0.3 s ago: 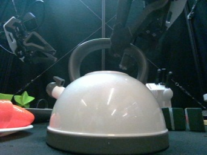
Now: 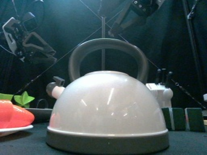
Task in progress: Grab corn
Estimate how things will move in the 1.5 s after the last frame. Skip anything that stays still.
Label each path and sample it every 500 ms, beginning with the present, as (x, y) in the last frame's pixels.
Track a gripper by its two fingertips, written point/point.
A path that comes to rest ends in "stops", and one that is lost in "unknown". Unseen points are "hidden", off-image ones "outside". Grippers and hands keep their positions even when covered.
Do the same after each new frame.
left gripper: (55, 52)/(56, 60) (73, 67)/(71, 75) (82, 91)/(73, 93) (81, 100)/(69, 101)
right gripper: (101, 17)/(111, 35) (116, 38)/(127, 52) (126, 48)/(136, 63) (127, 50)/(136, 65)

